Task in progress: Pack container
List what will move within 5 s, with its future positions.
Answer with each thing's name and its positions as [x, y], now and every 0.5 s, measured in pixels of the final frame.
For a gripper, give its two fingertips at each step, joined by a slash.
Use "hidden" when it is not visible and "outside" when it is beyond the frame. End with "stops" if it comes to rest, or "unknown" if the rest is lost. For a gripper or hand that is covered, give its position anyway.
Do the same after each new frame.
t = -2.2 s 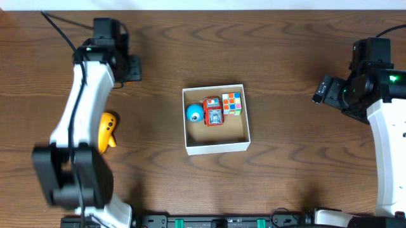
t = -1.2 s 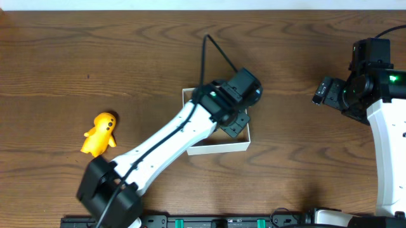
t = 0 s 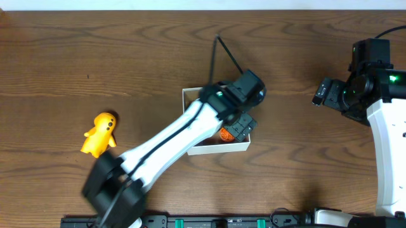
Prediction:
yellow rubber figure: [100, 134] [100, 134] [100, 134] [100, 135] [100, 137] [108, 137] [147, 135] [186, 132] [218, 129] [219, 130] [221, 135]
robot's left gripper: [225, 110]/[245, 129] [125, 87]/[164, 96] [74, 116]/[109, 110] [84, 129]/[113, 122] [93, 133]/[113, 128] [103, 131]/[109, 129] [137, 92]/[139, 93] [209, 105]/[210, 107] [227, 125]/[228, 127] [221, 119]/[234, 137] [215, 106]/[234, 133]

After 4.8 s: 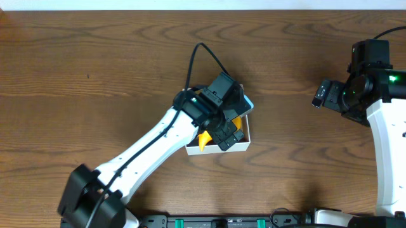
yellow rubber figure: [219, 130] [221, 135] [221, 134] [221, 135] [223, 139] stops
robot's left gripper: [219, 114]/[236, 140] [210, 100]/[231, 129] [214, 117]/[222, 129] [215, 124]/[217, 126] [212, 134]/[213, 136] [206, 131]/[214, 140] [205, 116]/[217, 130] [216, 130]/[221, 136] [223, 137]/[227, 143] [221, 135]/[230, 145] [211, 122]/[230, 146]

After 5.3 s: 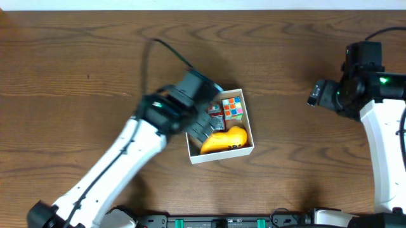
robot's left gripper: [184, 104]/[210, 125] [95, 80]/[130, 75] [84, 95]/[120, 87] [94, 132]/[131, 127] [91, 136]/[129, 131] stops
robot's right gripper: [313, 96]/[347, 108] [285, 50]/[320, 54] [295, 69]/[331, 73] [310, 123]/[347, 129] [310, 127]/[347, 134] [310, 127]/[347, 134] [312, 134]/[349, 141] [315, 128]/[353, 130] [297, 123]/[333, 123] [290, 128]/[325, 126] [290, 128]/[324, 125]

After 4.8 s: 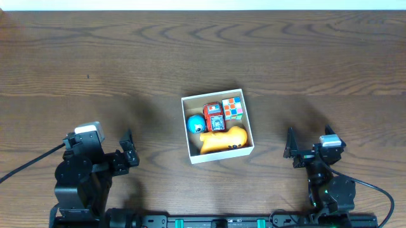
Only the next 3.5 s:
robot's left gripper: [91, 136]/[129, 131] [91, 136]/[129, 131] [93, 146]/[130, 142] [96, 125]/[133, 124] [103, 129]/[138, 128] stops

